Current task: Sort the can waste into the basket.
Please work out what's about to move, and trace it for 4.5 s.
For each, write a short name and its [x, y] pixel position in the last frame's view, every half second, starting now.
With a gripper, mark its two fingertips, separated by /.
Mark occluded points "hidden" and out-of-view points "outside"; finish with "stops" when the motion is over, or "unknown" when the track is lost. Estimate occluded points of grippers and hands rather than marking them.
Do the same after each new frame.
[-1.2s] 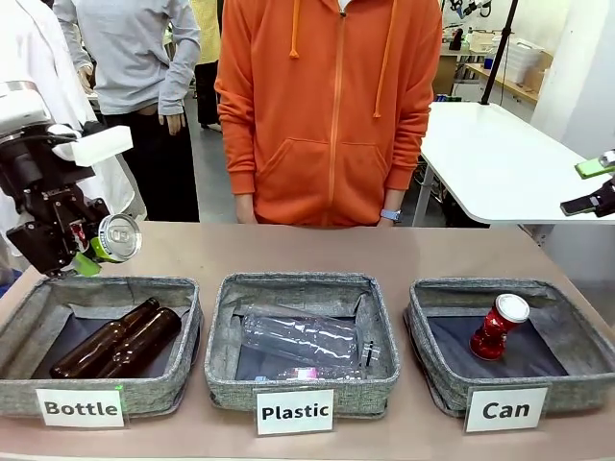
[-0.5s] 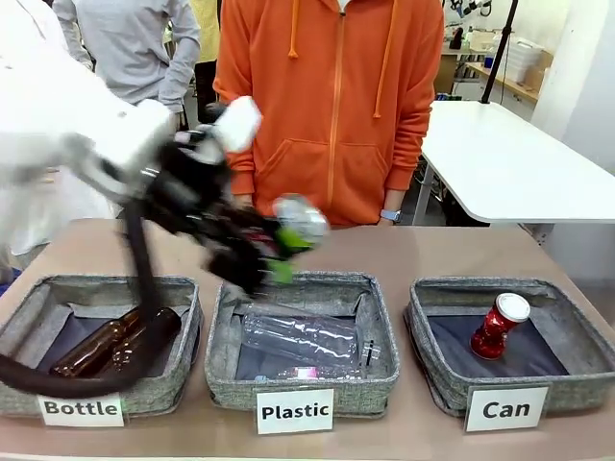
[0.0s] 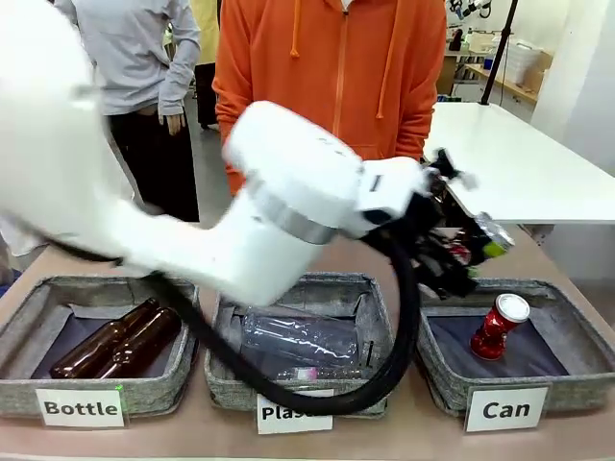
black and green Pepsi can: [469, 246] [484, 266] [499, 286] [514, 305] [510, 358] [515, 364] stops
robot's left gripper: [492, 260]/[492, 260] [530, 266]/[530, 266] [538, 281]/[525, 257] [540, 286]/[523, 252] [537, 277]/[519, 242] [473, 220]/[447, 201] [269, 171]/[250, 184] [63, 210]/[84, 230] [72, 213]/[92, 232] [72, 211]/[91, 231]
robot's right gripper: outside outside outside outside outside outside [513, 209]/[527, 164] [465, 208]/[478, 158] stops

